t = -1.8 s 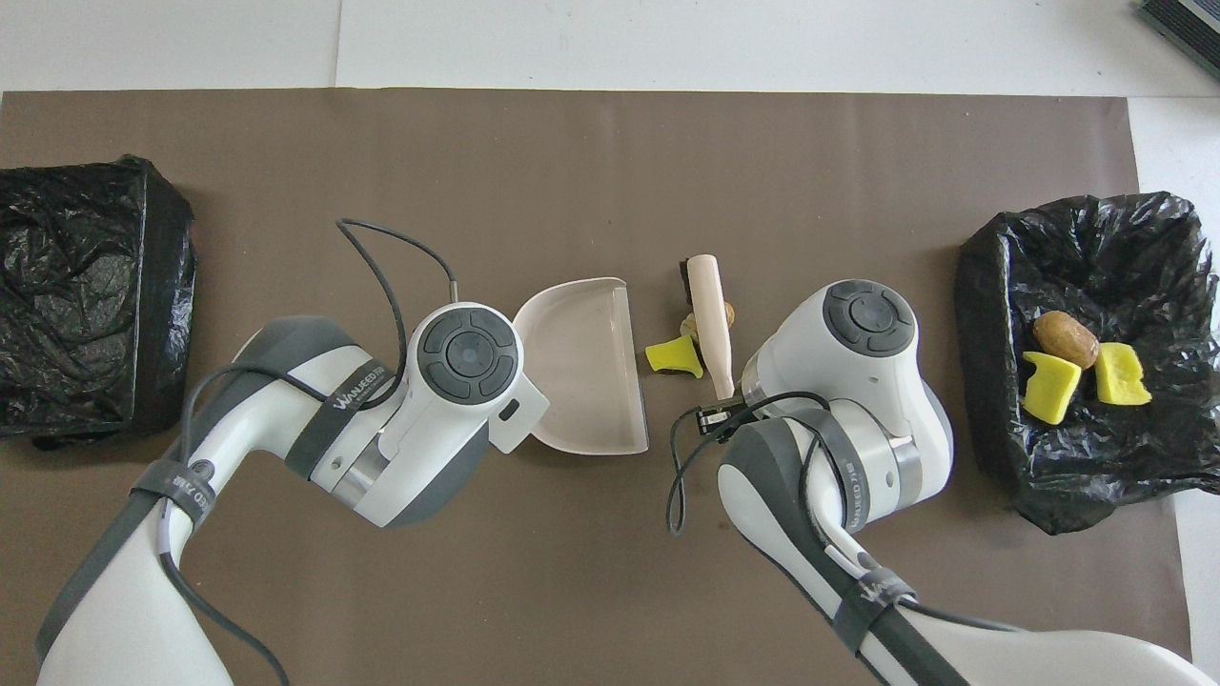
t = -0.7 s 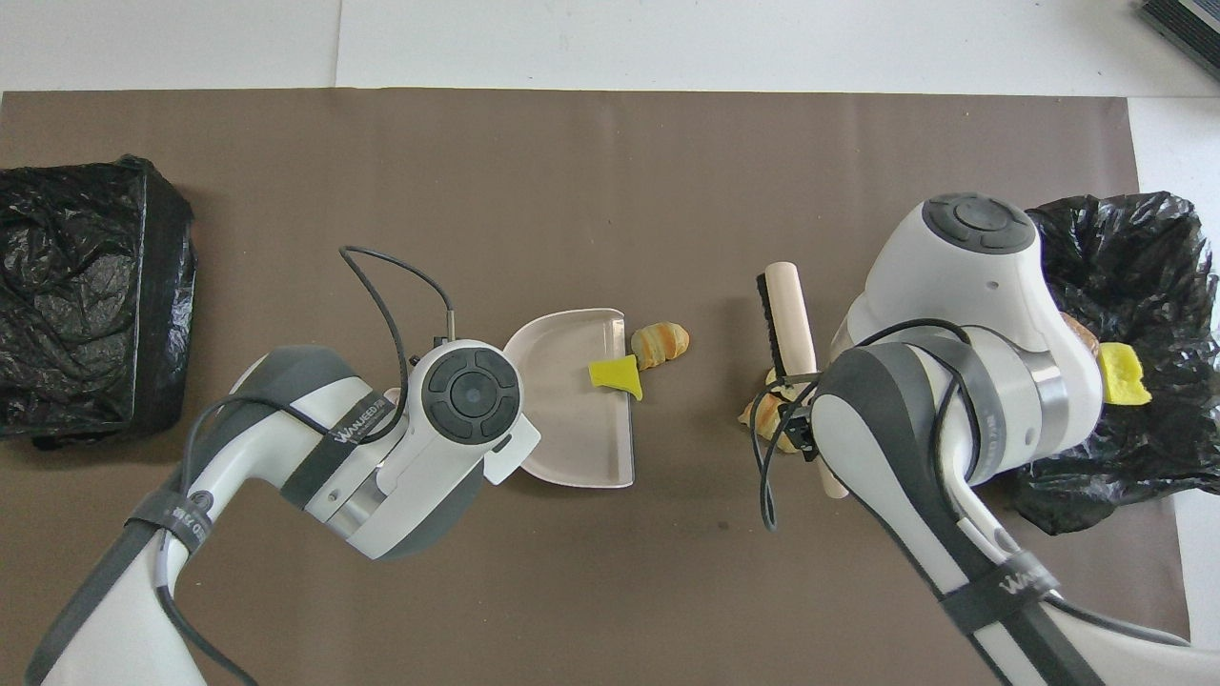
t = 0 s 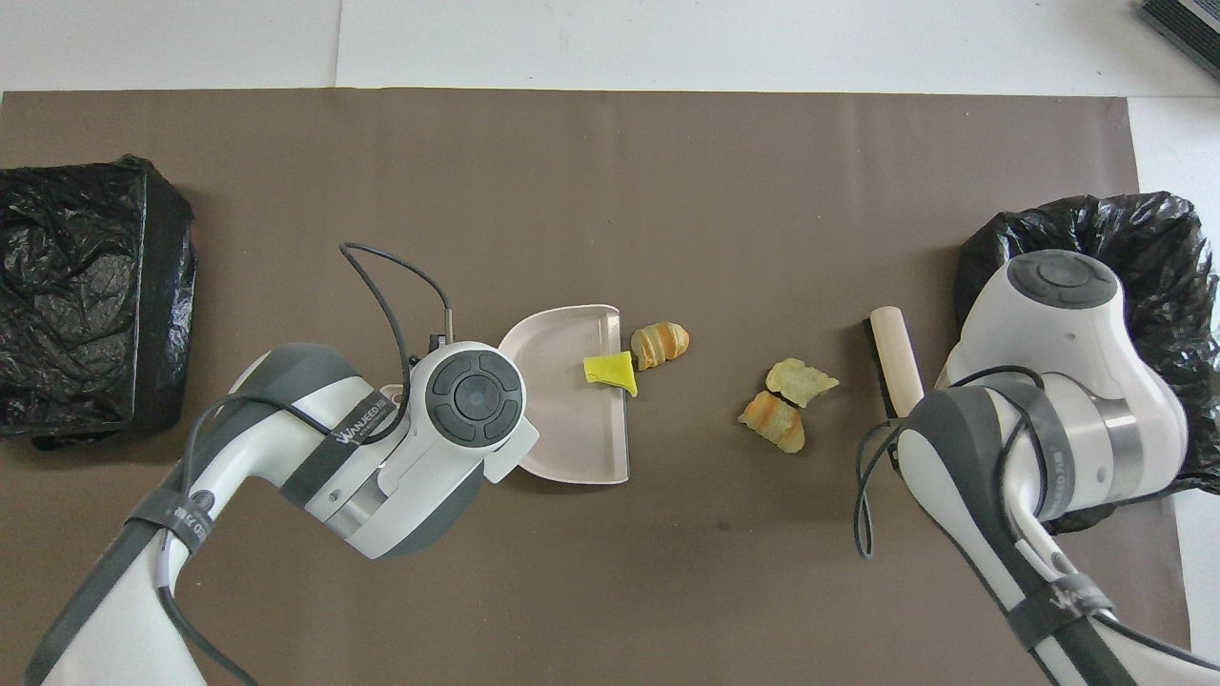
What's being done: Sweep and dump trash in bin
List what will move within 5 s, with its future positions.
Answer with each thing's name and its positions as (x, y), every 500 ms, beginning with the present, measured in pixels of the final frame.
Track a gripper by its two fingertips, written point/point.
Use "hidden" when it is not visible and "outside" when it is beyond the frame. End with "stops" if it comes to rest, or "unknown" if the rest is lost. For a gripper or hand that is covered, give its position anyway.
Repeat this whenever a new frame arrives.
beige dustpan: (545, 394) (543, 393) (542, 393) (540, 391) (539, 391) (539, 390) (539, 389) (536, 388) (530, 383) (510, 374) (420, 344)
beige hand brush: (913, 414) (852, 446) (724, 461) (630, 458) (678, 411) (722, 371) (684, 380) (643, 411) (647, 421) (676, 465) (660, 519)
yellow and green sponge piece: (610, 372) (608, 370) (596, 365) (551, 346) (543, 343) (543, 343) (541, 342) (530, 347) (523, 340) (506, 331) (420, 298)
rounded striped croissant piece: (660, 345) (660, 345) (653, 339) (647, 332) (646, 332) (645, 332) (635, 337) (606, 363) (591, 366) (573, 357) (487, 331)
pale bread chunk: (801, 381) (780, 383) (671, 378) (597, 368) (591, 367) (593, 367) (589, 369) (568, 381) (553, 374) (534, 364) (448, 333)
oblong striped bread piece: (772, 421) (765, 428) (671, 444) (554, 403) (536, 394) (536, 394) (534, 392) (526, 389) (516, 383) (495, 374) (402, 346)
robot's left gripper: (433, 408)/(433, 382) (432, 407)/(431, 382) (431, 407)/(431, 382) (428, 406)/(428, 380) (429, 406)/(428, 380) (429, 406)/(428, 380) (429, 406)/(428, 380) (428, 405)/(427, 380) (423, 403)/(422, 378) (408, 396)/(406, 371) (302, 349)/(302, 322)
robot's right gripper: (929, 492)/(907, 495) (830, 520)/(810, 523) (737, 528)/(717, 530) (632, 537)/(613, 536) (693, 510)/(672, 511) (782, 413)/(764, 421) (712, 439)/(694, 447) (663, 486)/(644, 490) (679, 483)/(659, 485) (685, 547)/(663, 546) (674, 606)/(651, 606)

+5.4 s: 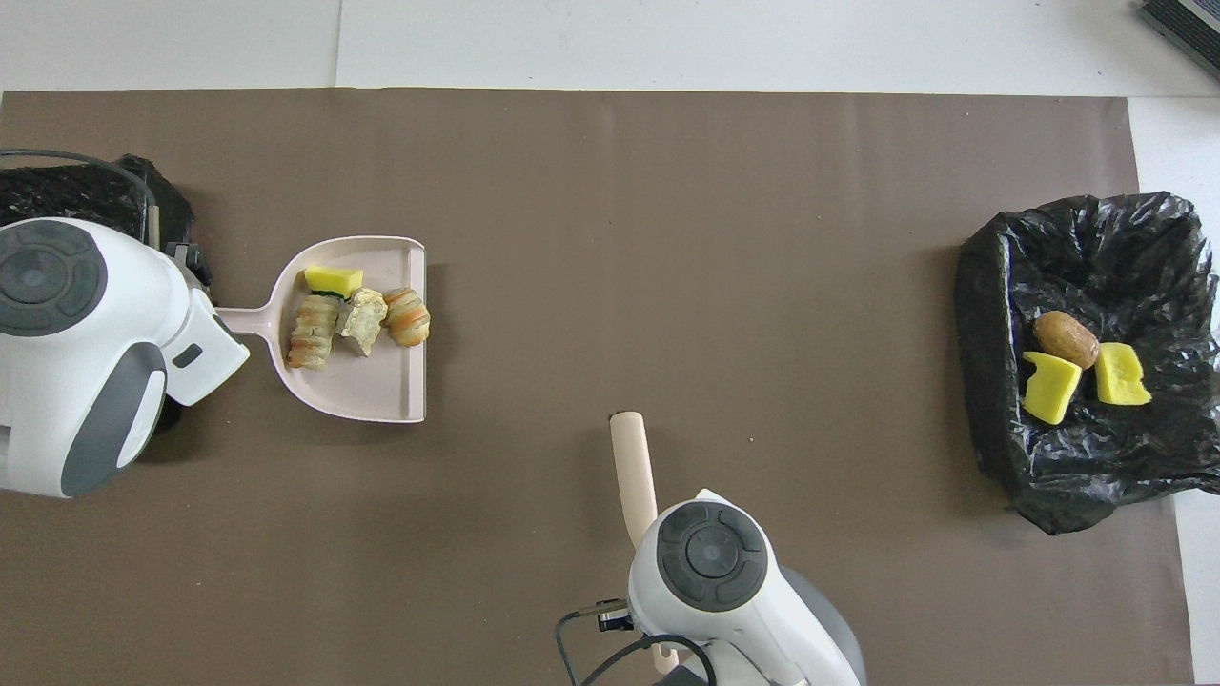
beige dustpan: (337, 328) (291, 317) (127, 326) (21, 317) (4, 300) hidden hidden hidden (53, 244) (196, 220) (373, 217)
beige hand brush: (642, 534) (672, 551) (665, 550) (656, 549) (649, 548) stops
yellow and green sponge piece: (334, 282) (290, 272) (117, 278) (19, 282) hidden hidden hidden (27, 242) (27, 242) hidden hidden
rounded striped croissant piece: (406, 316) (366, 306) (197, 309) (59, 300) (3, 274) (31, 246) (68, 233) (82, 229) (84, 229) hidden hidden
pale bread chunk: (362, 320) (321, 310) (142, 317) (40, 322) hidden (30, 290) (60, 323) (87, 352) (86, 349) (86, 349) hidden
oblong striped bread piece: (313, 332) (269, 323) (99, 340) (2, 351) hidden (6, 337) (21, 330) (39, 320) (44, 318) (44, 318) hidden
robot's left gripper: (199, 334)/(200, 306) (158, 330)/(158, 302) outside outside outside outside outside outside outside (69, 294)/(46, 267) (312, 301)/(285, 285)
robot's right gripper: (672, 614)/(650, 618) (700, 627)/(679, 630) (684, 621)/(663, 623) (679, 624)/(659, 626) (664, 621)/(642, 623) (676, 602)/(606, 609) (712, 520)/(634, 515) (784, 435)/(704, 418) (880, 378)/(790, 360) (990, 347)/(889, 318) (1139, 354)/(1034, 308)

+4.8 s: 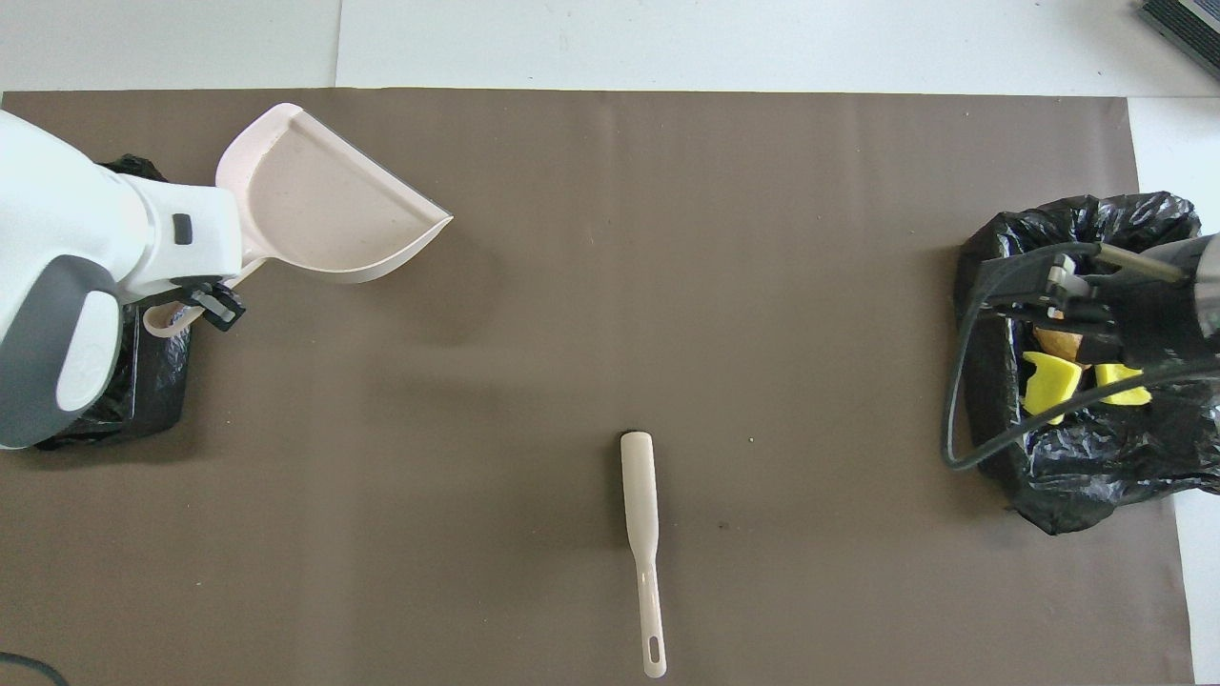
beige dustpan: (309, 210) (477, 228) (576, 242) (618, 250) stops
robot's left gripper: (224, 297)/(198, 278) (465, 315)/(439, 307) (600, 334)/(574, 332) (628, 329)/(604, 329) (633, 318)/(589, 319) (541, 282)/(463, 277) (337, 281)/(239, 265) (133, 314)/(14, 288) (93, 322)/outside (101, 319)/outside (103, 324)/outside
robot's right gripper: (1077, 344)/(973, 304) outside/(1132, 334) (1217, 408)/(1103, 381) outside/(1113, 390) outside/(1148, 406) stops

